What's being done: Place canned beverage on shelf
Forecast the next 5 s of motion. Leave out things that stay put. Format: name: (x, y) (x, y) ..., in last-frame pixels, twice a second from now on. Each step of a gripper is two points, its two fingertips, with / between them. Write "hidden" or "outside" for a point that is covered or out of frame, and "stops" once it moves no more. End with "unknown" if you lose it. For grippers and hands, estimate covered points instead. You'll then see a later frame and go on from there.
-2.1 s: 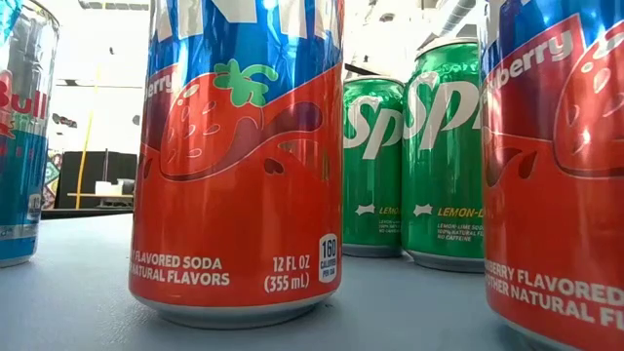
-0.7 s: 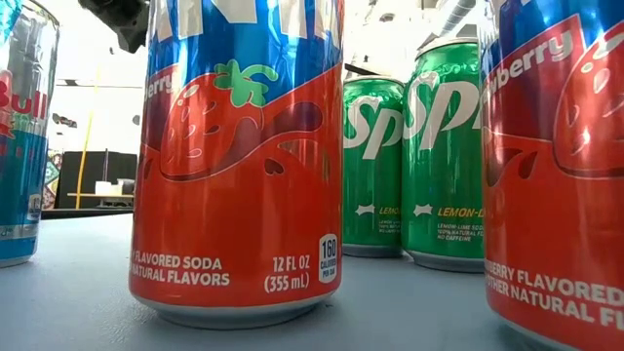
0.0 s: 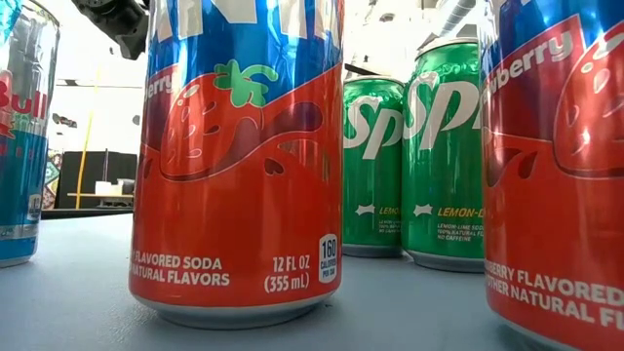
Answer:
black robot gripper: (205, 78)/(239, 73) (205, 78)/(239, 73) (214, 87)/(246, 82) (224, 97)/(254, 92) (232, 107)/(262, 103) (236, 113)/(265, 108) (239, 117)/(268, 112) (227, 108)/(258, 103) (212, 97)/(245, 92) (199, 93)/(233, 88) (195, 112)/(229, 107)

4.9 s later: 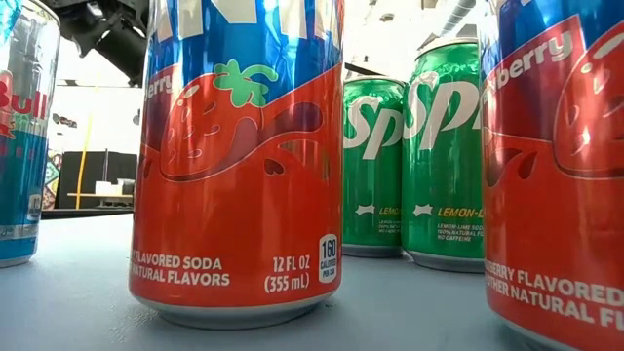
black robot gripper: (195, 112)/(229, 107) (197, 113)/(231, 108) (198, 111)/(232, 106) (198, 107)/(232, 102) (210, 115)/(244, 110) (210, 115)/(244, 110) (212, 117)/(246, 112) stops

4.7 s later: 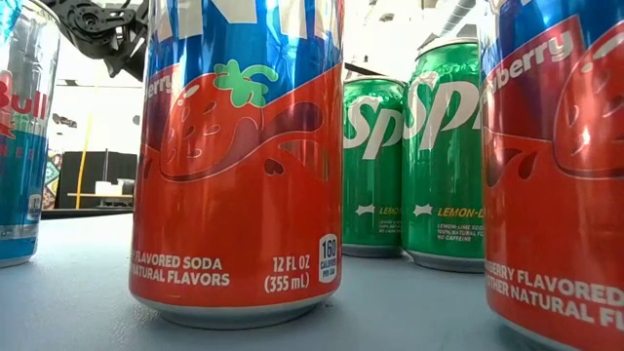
black robot gripper: (215, 119)/(249, 114) (215, 119)/(249, 114) (200, 102)/(234, 98) outside outside outside outside (0, 0)/(101, 15) (0, 0)/(94, 20) (0, 0)/(90, 21) (0, 2)/(88, 24)

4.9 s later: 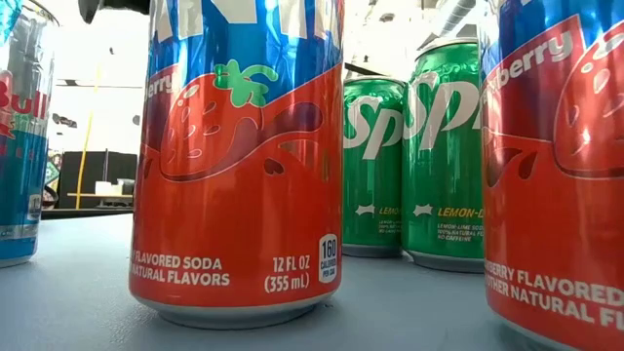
blue and silver Red Bull can: (4, 131) (4, 131) (7, 131) (20, 132) (50, 137) (96, 149) (116, 159) hidden hidden hidden hidden
black robot gripper: (0, 0)/(88, 21) (0, 10)/(89, 37) (0, 19)/(92, 50) (0, 25)/(98, 55) (20, 44)/(116, 67) (67, 79)/(147, 89) (123, 94)/(186, 97) (171, 88)/(222, 90) outside outside outside

